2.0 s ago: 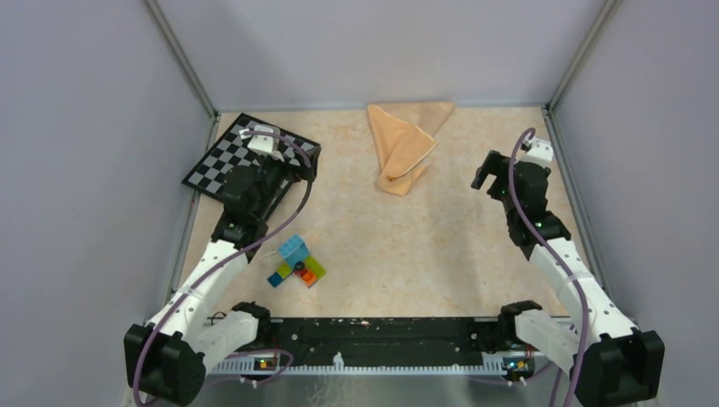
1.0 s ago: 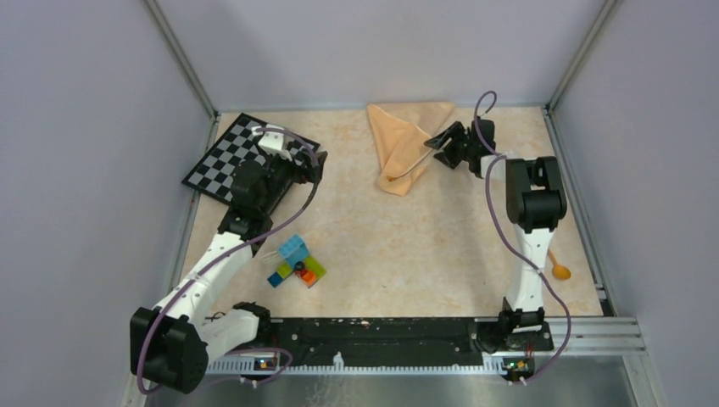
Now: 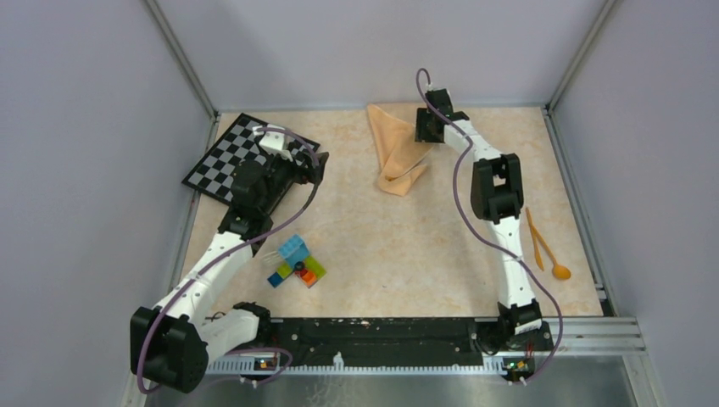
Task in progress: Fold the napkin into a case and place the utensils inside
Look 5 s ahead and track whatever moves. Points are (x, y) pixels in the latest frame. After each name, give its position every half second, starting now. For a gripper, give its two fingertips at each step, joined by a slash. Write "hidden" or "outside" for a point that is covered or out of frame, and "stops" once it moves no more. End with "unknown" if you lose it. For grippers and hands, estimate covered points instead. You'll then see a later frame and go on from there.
peach cloth napkin: (408, 142) (406, 149) (406, 166) (415, 168) (422, 173) (428, 175) (433, 178) (433, 180) (436, 182) (462, 203) (474, 247)
robot's left gripper: (296, 144)/(326, 152) (297, 144)/(326, 152) (309, 146)/(337, 156) (364, 202)/(388, 210) (389, 239)/(416, 251) (404, 247)/(439, 249) (379, 237)/(411, 243) (411, 210)/(442, 225) (423, 205)/(426, 206) (387, 180)/(387, 180) (371, 162)/(371, 162)
robot's right gripper: (419, 141)/(433, 142) (425, 148)/(425, 148) (425, 153)/(425, 153) (434, 130)/(434, 130) (430, 93)/(430, 93) (458, 71)/(458, 71) (455, 76)/(455, 76) (449, 85)/(449, 85) (454, 86)/(454, 86) (533, 125)/(533, 125) (565, 135)/(565, 135)

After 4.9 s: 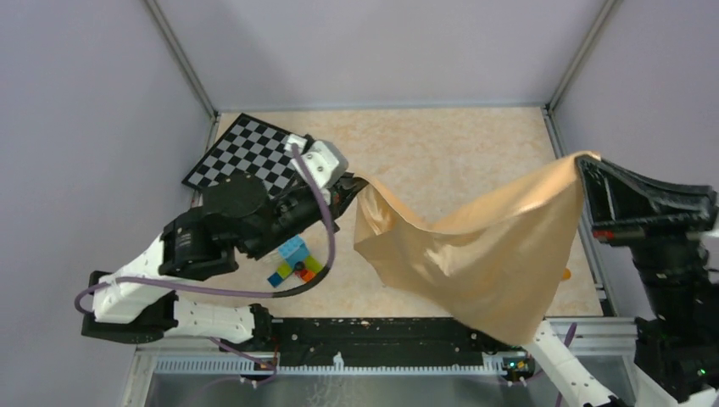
peach cloth napkin: (483, 250) (408, 228) (423, 190) (424, 189) (423, 189) (422, 188) (422, 188) (422, 188) (414, 185) (405, 182) (418, 209)
robot's left gripper: (371, 176)/(371, 176) (362, 152)/(362, 152) (330, 133)/(353, 144) (355, 148)/(376, 150) (356, 159)/(377, 151) (358, 141)/(376, 132) (317, 117)/(333, 106) (357, 137)/(376, 136) (365, 195)/(384, 192) (355, 203)/(376, 200) (364, 247)/(384, 247)
robot's right gripper: (580, 146)/(581, 146) (492, 154)/(492, 154) (466, 134)/(488, 141) (424, 159)/(439, 168) (419, 158)/(431, 167) (420, 164)/(432, 173) (420, 164)/(432, 173) (390, 141)/(398, 149) (375, 124)/(383, 130) (360, 130)/(365, 133) (387, 165)/(400, 170)

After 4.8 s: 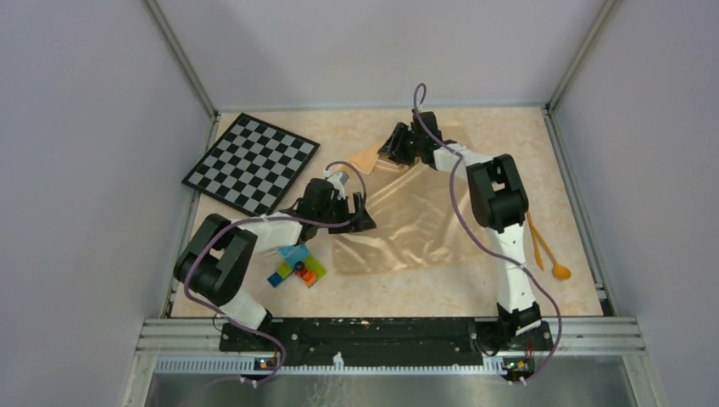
peach cloth napkin: (415, 203) (424, 221) (427, 227) stops
robot's left gripper: (355, 228)/(376, 226) (366, 247)/(387, 248) (367, 223)/(385, 219) (366, 236)/(385, 232) (363, 231)/(385, 227) (357, 193)/(380, 184) (366, 192)/(385, 180) (351, 152)/(367, 142) (351, 141)/(372, 139) (356, 223)/(374, 229) (350, 228)/(368, 233)
robot's right gripper: (379, 154)/(388, 159) (397, 175)/(413, 180) (385, 168)/(394, 174) (381, 174)/(389, 181) (373, 173)/(381, 179) (389, 175)/(396, 183) (391, 176)/(398, 184) (391, 179)/(398, 186) (398, 183)/(414, 188) (415, 223)/(429, 222) (402, 220)/(417, 221)

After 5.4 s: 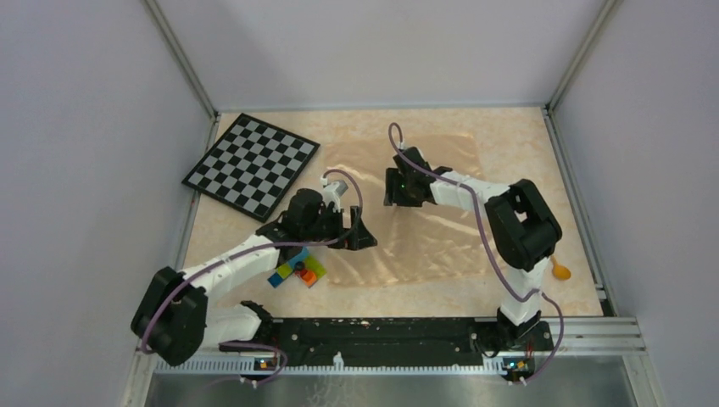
robot's left gripper: (355, 239)/(376, 242) (363, 237)/(384, 239) (371, 226)/(392, 227) (363, 224)/(385, 225) (360, 225)/(379, 228) (358, 227)/(377, 231) (355, 229)/(375, 234) (352, 228)/(372, 234) (351, 227)/(372, 233) (348, 230)/(370, 233) (339, 264)/(365, 254)
robot's right gripper: (385, 203)/(402, 204) (436, 209)/(450, 213) (450, 208)/(463, 213) (457, 201)/(478, 208) (504, 240)/(517, 250) (500, 253)/(513, 262) (498, 253)/(509, 262) (498, 254)/(509, 263) (499, 256)/(509, 265) (503, 259)/(503, 259) (511, 253)/(511, 253)

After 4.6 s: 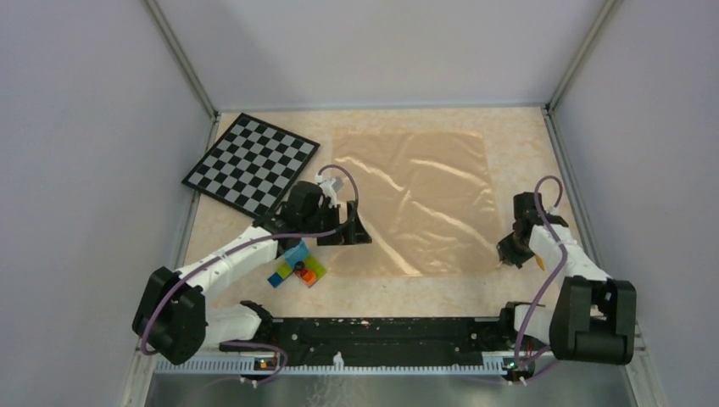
peach cloth napkin: (413, 205) (415, 205) (415, 205) (415, 205) (415, 205) (415, 205) (414, 203) (434, 215) (428, 250) (410, 227) (415, 213)
robot's left gripper: (347, 241)/(370, 240) (335, 268)/(357, 255) (337, 275)/(352, 263) (335, 275)/(347, 265) (330, 277)/(342, 267) (334, 275)/(342, 268) (336, 269)/(336, 269) (345, 193)/(345, 193) (329, 140)/(329, 140) (345, 125)/(345, 125) (351, 143)/(351, 143)
robot's right gripper: (505, 261)/(505, 261) (510, 253)/(510, 253) (505, 253)/(505, 253) (504, 255)/(504, 255) (504, 255)/(504, 255) (504, 255)/(504, 255) (498, 251)/(498, 251) (516, 188)/(517, 188) (566, 168)/(567, 168) (503, 153)/(503, 154) (480, 142)/(480, 142)

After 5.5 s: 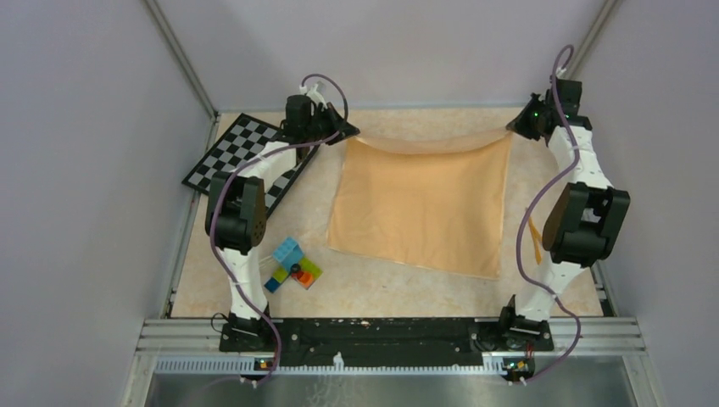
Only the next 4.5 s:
peach cloth napkin: (421, 200) (419, 205) (419, 218) (419, 223) stops
robot's left gripper: (358, 130)/(358, 130) (355, 144)/(355, 144) (341, 208)/(341, 208) (343, 232)/(343, 232) (342, 241)/(342, 241) (341, 244)/(341, 244) (339, 244)/(339, 244) (338, 245)/(339, 245) (332, 230)/(350, 228) (331, 239)/(356, 237)
robot's right gripper: (507, 127)/(507, 127) (491, 155)/(491, 155) (489, 216)/(489, 217) (497, 243)/(498, 243) (499, 246)/(499, 246) (499, 247)/(499, 247) (498, 247)/(499, 247) (497, 247)/(499, 248) (491, 233)/(505, 245) (476, 230)/(493, 242)

